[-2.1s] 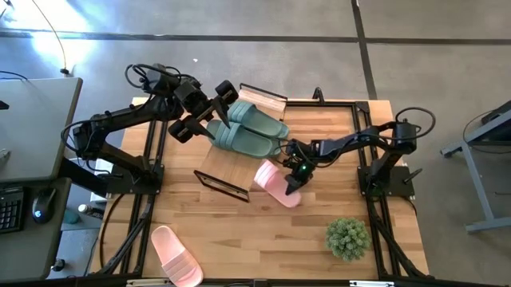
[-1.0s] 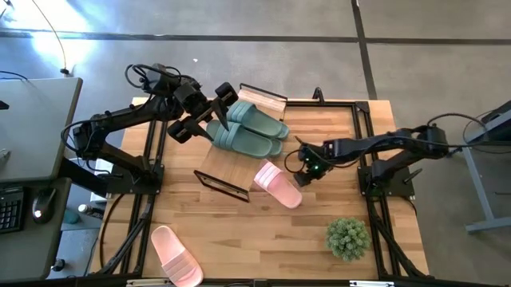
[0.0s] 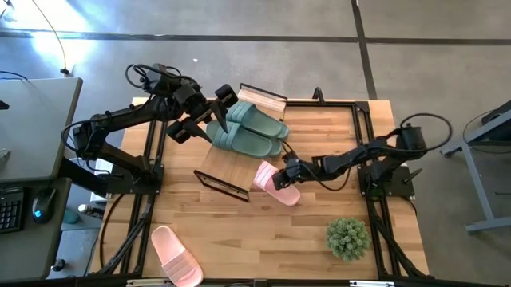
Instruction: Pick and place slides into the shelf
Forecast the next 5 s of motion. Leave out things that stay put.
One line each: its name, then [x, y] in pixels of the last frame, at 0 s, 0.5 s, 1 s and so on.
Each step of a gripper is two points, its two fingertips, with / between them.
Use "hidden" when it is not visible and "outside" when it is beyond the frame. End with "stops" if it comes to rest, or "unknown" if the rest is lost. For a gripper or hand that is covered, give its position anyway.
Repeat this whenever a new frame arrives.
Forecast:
pink slide sandal: [276, 183] [266, 183] [263, 184] [261, 186] [261, 186] [256, 183] [248, 179] [245, 177] stops
robot's right gripper: [273, 176]/[273, 176] [255, 182]/[255, 182] [256, 183]/[256, 183] [279, 199]/[279, 199] [274, 213]/[274, 213] [274, 200]/[274, 200] [270, 193]/[270, 193] [281, 191]/[281, 191] [277, 179]/[277, 179] [272, 171]/[272, 171] [267, 174]/[267, 174]

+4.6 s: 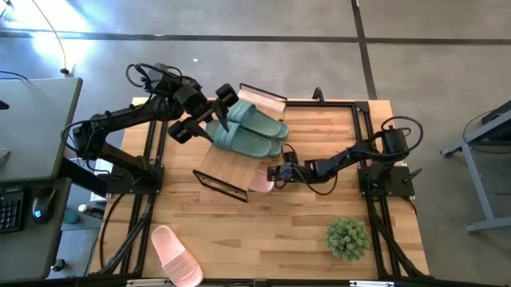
robot's left gripper: [227, 132]/[215, 142] [228, 132]/[215, 142] [227, 132]/[215, 142] [210, 143]/[196, 152] [211, 165]/[195, 170] [197, 208]/[194, 214] [166, 232]/[164, 242] [169, 258]/[168, 266] [174, 259]/[175, 267] stops
robot's right gripper: [271, 172]/[271, 172] [265, 176]/[265, 176] [264, 177]/[264, 177] [276, 172]/[276, 172] [285, 171]/[285, 171] [296, 176]/[296, 176] [298, 176]/[298, 176] [302, 183]/[302, 183] stops

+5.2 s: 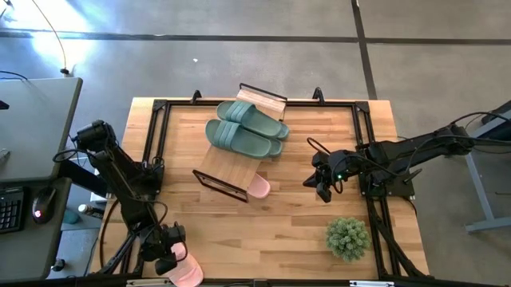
pink slide sandal: [176, 257] [177, 258] [179, 260] [182, 268] [190, 271] [203, 263] [213, 257] [217, 261] [222, 257] [228, 251] [234, 245]
robot's left gripper: [172, 259]/[174, 267] [176, 264]/[177, 273] [177, 268]/[177, 269] [182, 277]/[182, 277] outside [183, 285]/[183, 285] [190, 269]/[190, 269] [193, 272]/[193, 272] [200, 263]/[200, 263] [208, 255]/[208, 255] [213, 250]/[213, 250]
robot's right gripper: [303, 185]/[303, 185] [303, 185]/[303, 185] [304, 185]/[304, 185] [304, 185]/[304, 185] [299, 184]/[299, 184] [295, 185]/[295, 184] [302, 176]/[295, 169] [278, 185]/[268, 179] [265, 200]/[256, 193] [266, 200]/[256, 193] [273, 203]/[262, 197]

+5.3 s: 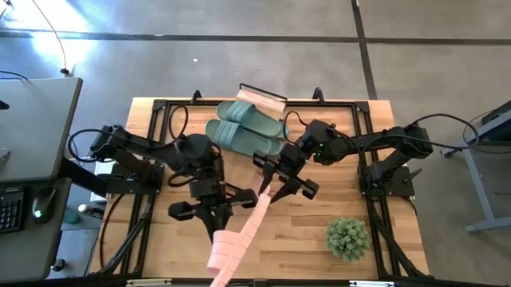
pink slide sandal: [237, 244] [235, 245] [233, 247] [234, 248] [236, 247] [239, 247] [243, 248] [247, 244] [255, 232] [269, 229] [270, 231]
robot's left gripper: [215, 249]/[215, 249] [214, 249]/[214, 249] [212, 251]/[212, 251] [211, 252]/[211, 252] [225, 246]/[225, 246] [226, 243]/[226, 243] [229, 243]/[229, 243] [235, 244]/[235, 244] [245, 236]/[245, 236] [260, 234]/[260, 234] [263, 252]/[263, 252]
robot's right gripper: [270, 201]/[260, 195] [271, 202]/[261, 195] [272, 206]/[261, 200] [271, 209]/[261, 202] [286, 205]/[276, 200] [279, 206]/[272, 201] [281, 204]/[275, 200] [291, 190]/[288, 189] [287, 204]/[285, 203] [302, 200]/[302, 195] [308, 204]/[309, 199]

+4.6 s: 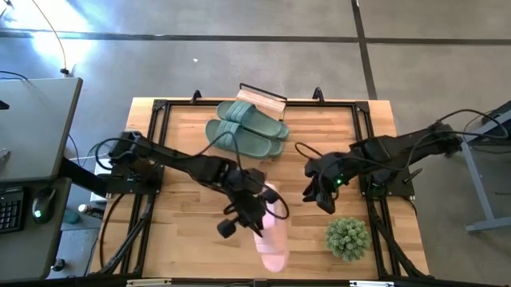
pink slide sandal: [271, 229] [270, 231] [269, 234] [268, 234] [268, 232] [267, 231] [267, 231] [267, 230] [265, 228] [271, 222] [279, 214]
robot's left gripper: [262, 238]/[262, 238] [265, 252]/[265, 252] [259, 249]/[259, 249] [259, 243]/[259, 243] [257, 240]/[257, 240] [256, 239]/[256, 239] [256, 239]/[256, 239] [256, 238]/[256, 238] [256, 238]/[256, 239] [260, 237]/[251, 242] [263, 231]/[252, 238]
robot's right gripper: [303, 200]/[304, 195] [312, 207]/[313, 202] [310, 231]/[311, 228] [300, 200]/[301, 199] [289, 194]/[293, 193] [278, 203]/[282, 200] [277, 211]/[282, 206] [275, 207]/[279, 204] [273, 204]/[274, 203] [273, 203]/[274, 203] [279, 200]/[279, 199]

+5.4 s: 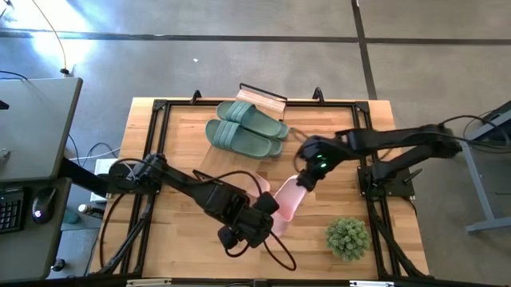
pink slide sandal: [286, 207] [292, 191] [297, 174] [295, 162] [291, 164] [286, 167] [281, 170] [275, 173] [267, 171] [263, 170] [259, 169]
robot's left gripper: [263, 222]/[252, 231] [257, 213]/[246, 223] [248, 203]/[239, 211] [253, 211]/[244, 218] [264, 224]/[254, 230] [292, 227]/[283, 233] [304, 199]/[296, 207] [306, 204]/[298, 211] stops
robot's right gripper: [297, 185]/[298, 184] [328, 156]/[329, 155] [326, 162]/[327, 162] [322, 158]/[322, 159] [316, 162]/[317, 162] [312, 164]/[312, 165] [309, 170]/[309, 171] [301, 174]/[302, 174] [292, 175]/[293, 175] [288, 173]/[289, 175] [284, 171]/[288, 175]

